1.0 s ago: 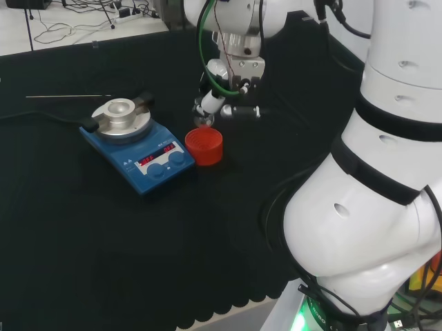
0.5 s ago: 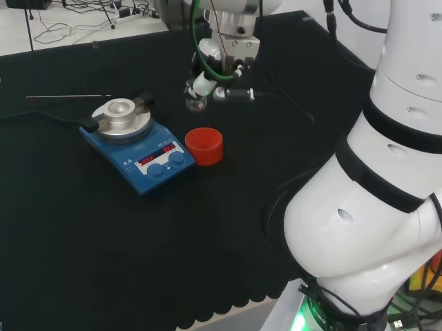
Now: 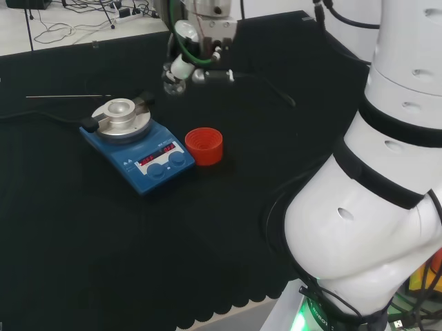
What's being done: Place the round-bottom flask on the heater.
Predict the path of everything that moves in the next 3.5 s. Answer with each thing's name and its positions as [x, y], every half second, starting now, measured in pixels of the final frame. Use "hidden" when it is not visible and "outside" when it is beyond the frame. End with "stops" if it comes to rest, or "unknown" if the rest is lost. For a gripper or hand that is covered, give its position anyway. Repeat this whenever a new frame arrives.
round-bottom glass flask: [173, 82] [141, 80] [117, 87] [115, 101] [116, 103] stops
robot's hand: [174, 75] [139, 70] [115, 80] [113, 90] [110, 92] [111, 93] [116, 93] [113, 83]

